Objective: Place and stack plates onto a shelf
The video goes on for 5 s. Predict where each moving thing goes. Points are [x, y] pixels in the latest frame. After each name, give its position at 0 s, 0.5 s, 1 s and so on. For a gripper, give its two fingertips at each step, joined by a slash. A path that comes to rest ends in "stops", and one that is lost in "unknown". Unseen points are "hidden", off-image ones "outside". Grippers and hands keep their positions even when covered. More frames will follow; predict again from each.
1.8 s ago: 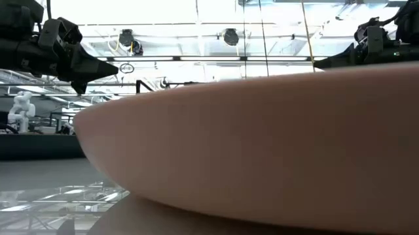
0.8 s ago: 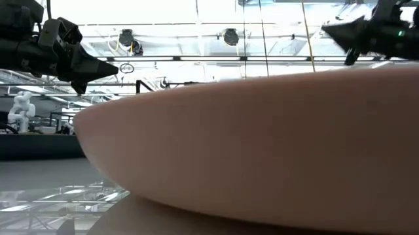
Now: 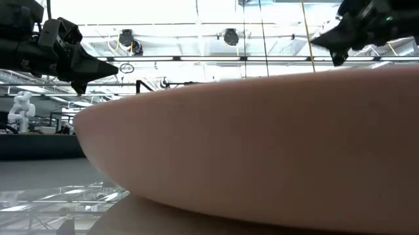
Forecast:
dark gray plate: hidden hidden hidden hidden hidden hidden [295, 44] [253, 70] [247, 77] hidden hidden
robot's right gripper: [308, 47]/[308, 47] [299, 30]/[299, 30] [318, 79]/[318, 79] [324, 126]/[325, 124] [325, 147]/[328, 143] [324, 123]/[324, 123] [289, 34]/[289, 34] [260, 70]/[260, 70] [258, 82]/[257, 81] [253, 48]/[253, 47] outside

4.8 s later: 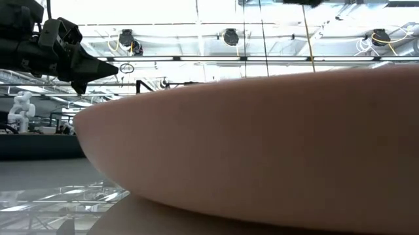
dark green plate: [54, 147] [54, 147] [54, 147] [54, 147] [54, 147] [54, 147] [85, 110] [124, 65] [219, 20] [247, 61] [251, 67]
robot's left gripper: [118, 71]/[118, 71] [118, 71]/[118, 71] [119, 39]/[119, 39] [121, 55]/[121, 55] [101, 112]/[101, 111] [82, 135]/[84, 134] [59, 153]/[59, 154] [128, 32]/[128, 31] [218, 12]/[218, 12] [243, 61]/[243, 61] [246, 63]/[246, 64]
robot's right gripper: [286, 0]/[285, 2] [312, 6]/[307, 11] [314, 1]/[309, 5] outside outside outside outside outside outside outside outside

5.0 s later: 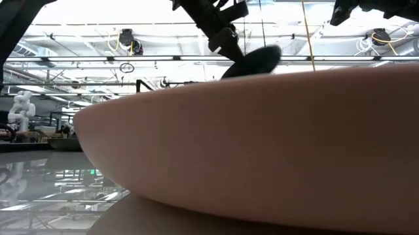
dark green plate: [251, 67] [253, 76] [250, 83] stops
robot's left gripper: [246, 63]/[246, 64] [241, 65]/[241, 67] [227, 51]/[228, 53] outside [194, 13]/[198, 9] [180, 15]/[183, 10] [180, 15]/[183, 9] [180, 15]/[183, 9] [180, 16]/[183, 10] [180, 16]/[183, 10] [181, 9]/[184, 2]
robot's right gripper: outside outside outside [312, 11]/[309, 16] [302, 44]/[300, 46] [391, 51]/[378, 58] outside outside outside [389, 76]/[389, 76] [288, 9]/[288, 9]

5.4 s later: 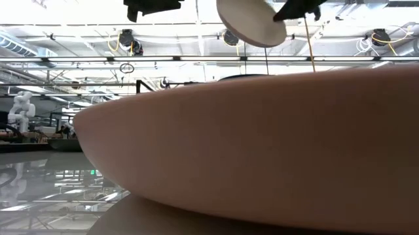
beige plate: [251, 19] [248, 56] [250, 78] stops
robot's left gripper: [181, 5]/outside [181, 9]/[184, 2] [181, 10]/[184, 3] [181, 10]/[184, 3] [179, 16]/[183, 8] [166, 52]/[170, 47] [172, 98]/[173, 95] [202, 101]/[197, 102] [202, 134]/[195, 139] [199, 152]/[195, 156] [207, 115]/[207, 116]
robot's right gripper: [274, 21]/[274, 21] [267, 62]/[267, 62] [272, 76]/[273, 76] [273, 67]/[277, 69] [293, 10]/[295, 15] [283, 6]/[283, 13] [279, 4]/[278, 11] [279, 6]/[278, 13] [280, 12]/[279, 19] stops

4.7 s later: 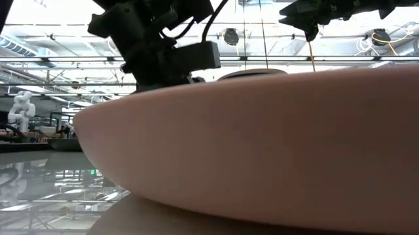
magenta plate: hidden [234, 46] [238, 46] [246, 46] [253, 66] [251, 69] [252, 74] stops
robot's left gripper: [199, 148]/[199, 149] [218, 75]/[218, 75] [233, 23]/[233, 23] [245, 42]/[245, 42] [250, 58]/[250, 59] [245, 54]/[247, 58] [237, 12]/[242, 11] [222, 2]/outside [206, 12]/[211, 2] [205, 21]/[211, 11] [206, 23]/[211, 13]
robot's right gripper: [280, 14]/[279, 21] [283, 17]/[281, 24] [292, 18]/[289, 25] [300, 29]/[296, 34] [300, 28]/[296, 34] [300, 32]/[296, 38] [300, 39]/[296, 45] [301, 53]/[297, 59] [299, 69]/[296, 75] [307, 100]/[304, 104] [317, 133]/[315, 133]

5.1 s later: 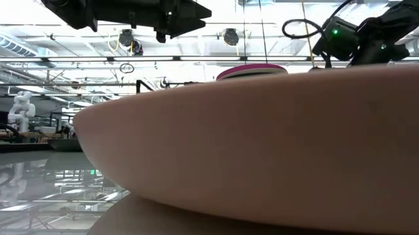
robot's left gripper: [206, 23]/[211, 13] [206, 23]/[211, 14] [206, 23]/[211, 14] [206, 23]/[211, 14] [206, 23]/[211, 14] [206, 23]/[211, 13] [206, 23]/[211, 13] [204, 17]/[209, 5] outside stops
robot's right gripper: [317, 136]/[314, 135] [320, 141]/[318, 140] [324, 142]/[324, 142] [314, 127]/[314, 127] [314, 127]/[314, 127] [312, 126]/[312, 126] [312, 126]/[312, 126] [307, 122]/[307, 122] [308, 122]/[308, 122] [300, 115]/[300, 115] [299, 114]/[299, 114]

